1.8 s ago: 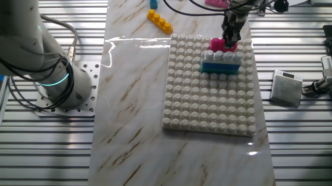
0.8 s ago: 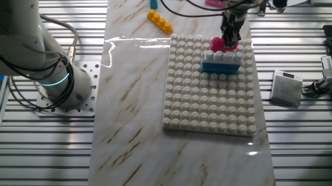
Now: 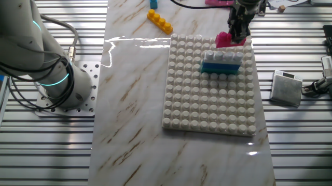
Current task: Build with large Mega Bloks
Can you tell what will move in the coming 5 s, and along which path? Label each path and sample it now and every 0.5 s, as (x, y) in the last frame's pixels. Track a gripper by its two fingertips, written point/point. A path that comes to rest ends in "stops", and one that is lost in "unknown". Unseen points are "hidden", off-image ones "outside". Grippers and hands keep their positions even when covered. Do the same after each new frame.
pink three-stud block: (230, 40) (229, 40) (227, 41) (226, 42) (227, 44) (229, 46) (229, 48) stops
gripper: (230, 35)/(232, 42) (229, 36)/(231, 42) (227, 36)/(229, 43) (226, 37)/(228, 43) (226, 36)/(228, 43) (227, 37)/(228, 43) (231, 45)/(231, 52) stops

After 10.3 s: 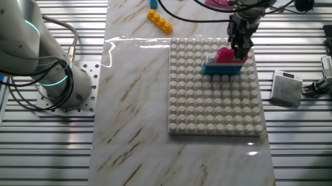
gripper: (231, 44)/(234, 56) (231, 44)/(234, 56) (231, 44)/(234, 56) (231, 39)/(236, 53) (239, 28)/(240, 30) (239, 30)/(239, 30) (237, 31)/(237, 31) (238, 31)/(238, 31) (242, 41)/(242, 41) (249, 62)/(249, 62) (246, 79)/(246, 79)

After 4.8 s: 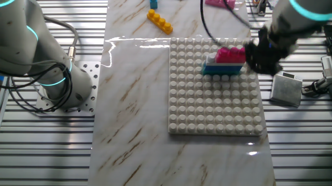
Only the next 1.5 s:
gripper: (249, 75)/(249, 75) (246, 79)/(246, 79) (246, 79)/(246, 79) (251, 89)/(251, 89)

